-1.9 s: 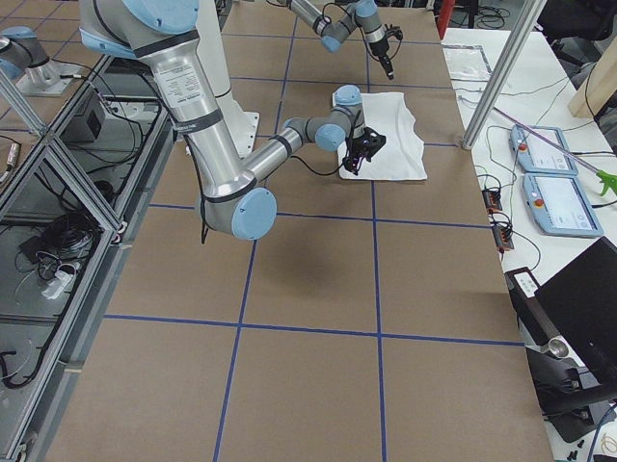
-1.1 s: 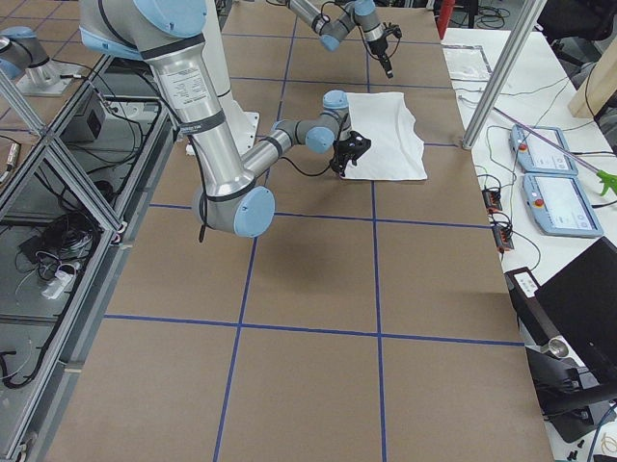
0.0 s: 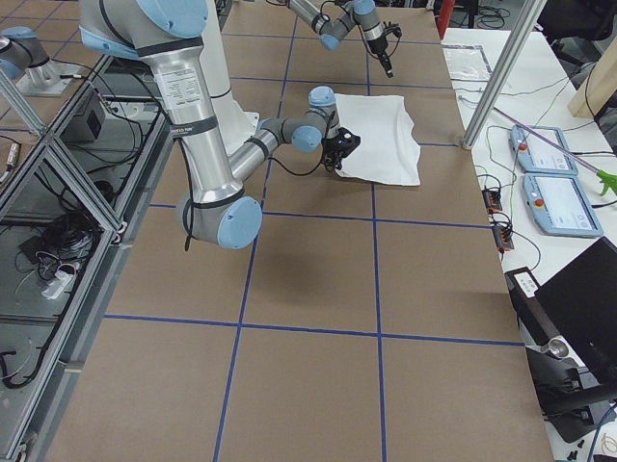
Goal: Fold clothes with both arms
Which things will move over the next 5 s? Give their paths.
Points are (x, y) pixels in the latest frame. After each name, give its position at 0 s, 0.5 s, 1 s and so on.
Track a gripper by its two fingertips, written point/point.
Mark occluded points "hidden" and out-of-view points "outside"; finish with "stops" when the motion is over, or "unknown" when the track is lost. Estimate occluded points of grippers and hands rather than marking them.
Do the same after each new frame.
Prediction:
white T-shirt: (374, 139) (344, 149) (324, 155) (320, 156) (320, 156) (325, 151) (331, 146) (345, 142) (353, 141) stops
robot's left gripper: (389, 76)/(391, 79) (378, 80)/(380, 82) (353, 84)/(355, 86) (329, 99)/(334, 103) (324, 107)/(328, 112) (332, 108)/(332, 108) (351, 100)/(351, 101) (387, 105)/(387, 105) (408, 110)/(408, 111) (413, 113)/(414, 115) (411, 107)/(415, 109)
robot's right gripper: (339, 169)/(339, 169) (284, 154)/(284, 154) (256, 145)/(253, 147) (276, 136)/(259, 147) (298, 136)/(280, 148) (300, 136)/(281, 148) (300, 137)/(281, 149) (303, 136)/(284, 149) (304, 133)/(286, 146) (304, 133)/(287, 146) (308, 133)/(293, 147)

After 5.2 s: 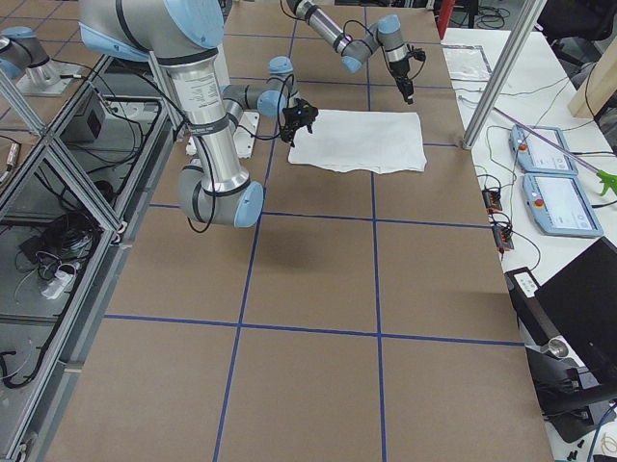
robot's right gripper: (310, 134)/(294, 147) (316, 135)/(298, 145) (316, 138)/(298, 147) (314, 140)/(296, 148) (312, 140)/(293, 148) (313, 142)/(294, 150) (315, 144)/(296, 152) (315, 146)/(296, 153) (310, 150)/(300, 153) (306, 152)/(300, 154) (302, 151)/(302, 151)

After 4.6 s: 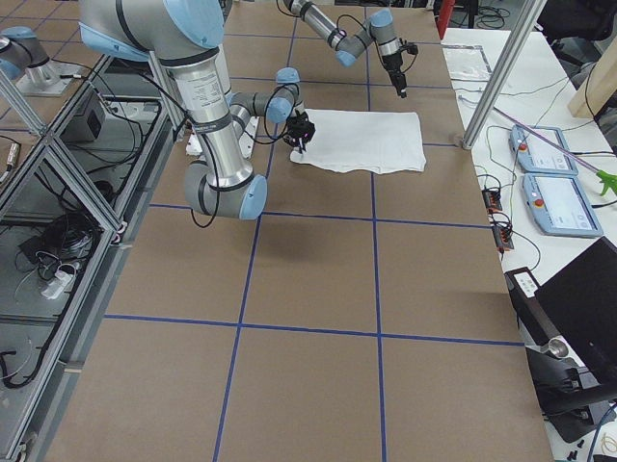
white T-shirt: (358, 141) (357, 141) (356, 141) (353, 142) (349, 144) (347, 144) (347, 144) (347, 144) (346, 144) (340, 143) (334, 141)
robot's left gripper: (401, 97)/(404, 99) (400, 96)/(404, 98) (395, 94)/(399, 96) (363, 96)/(368, 96) (320, 104)/(327, 106) (299, 112)/(305, 116) (291, 113)/(298, 117) (288, 113)/(294, 118) (291, 116)/(291, 116) (282, 104)/(282, 104) (291, 87)/(291, 87)
robot's right gripper: (305, 152)/(301, 153) (301, 151)/(301, 151) (301, 151)/(301, 151) (294, 148)/(294, 148) (291, 148)/(290, 148) (290, 148)/(289, 148) (290, 148)/(289, 148) (290, 146)/(289, 146) (290, 146)/(289, 146) (284, 141)/(283, 142) (283, 125)/(282, 125)

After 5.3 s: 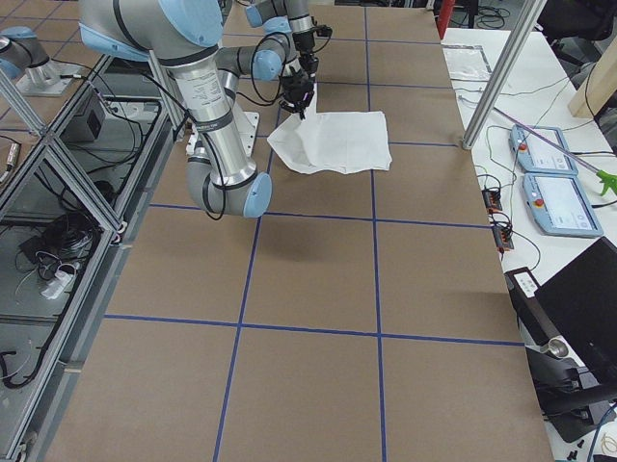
white T-shirt: (331, 141) (344, 140) (356, 140) (364, 140) (371, 141) stops
robot's left gripper: (313, 85)/(314, 85) (350, 88)/(350, 88) (378, 101)/(378, 101) (390, 105)/(391, 106) (401, 90)/(407, 92) (401, 83)/(405, 86) (394, 74)/(397, 77) stops
robot's right gripper: (303, 120)/(302, 120) (350, 124)/(350, 124) (388, 136)/(387, 136) (398, 142)/(397, 143) (421, 148)/(410, 157) (412, 148)/(399, 163) (382, 130)/(369, 146) (359, 118)/(351, 134) (348, 122)/(336, 135) (352, 127)/(339, 138) (358, 135)/(345, 145)

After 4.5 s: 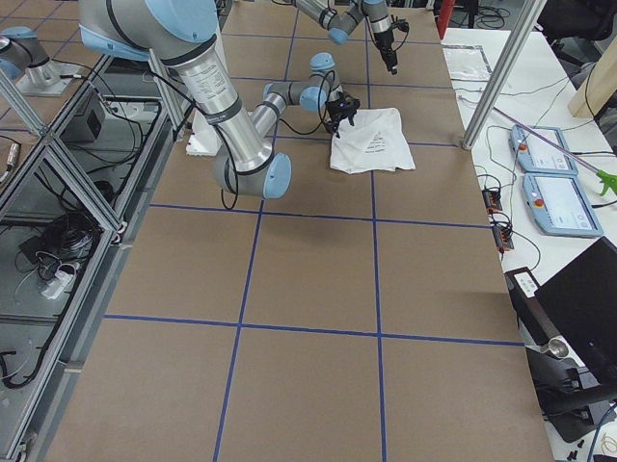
robot's right gripper: (352, 127)/(339, 138) (358, 134)/(345, 145) (357, 139)/(349, 146) (360, 142)/(360, 142) (380, 144)/(380, 144) (397, 151)/(396, 151) (412, 151)/(405, 159) (414, 140)/(405, 151) (409, 138)/(400, 151) (396, 147)/(385, 159) (382, 151)/(373, 162)

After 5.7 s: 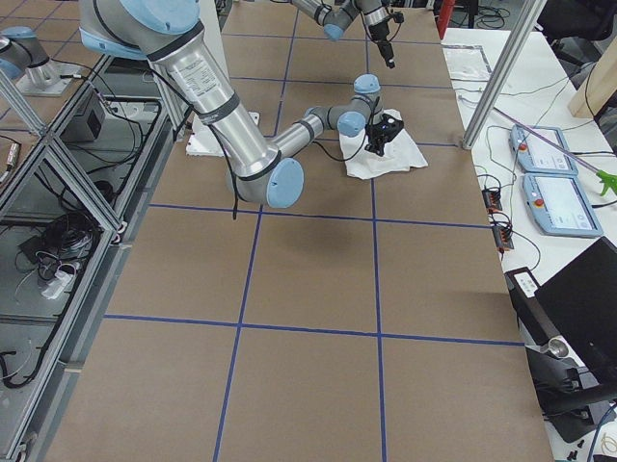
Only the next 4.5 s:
robot's left gripper: (390, 67)/(393, 69) (390, 67)/(393, 69) (390, 67)/(393, 69) (390, 67)/(393, 69) (388, 66)/(390, 68) (388, 48)/(385, 53) (386, 24)/(381, 32) (376, 8)/(370, 16) outside/(365, 4) outside/(364, 4)
robot's right gripper: (382, 155)/(381, 156) (401, 148)/(401, 149) (417, 153)/(417, 154) (428, 157)/(420, 167) (438, 174)/(428, 192) (418, 221)/(415, 243) (393, 246)/(393, 273) (359, 251)/(360, 279) (354, 258)/(359, 287) (349, 257)/(356, 287)

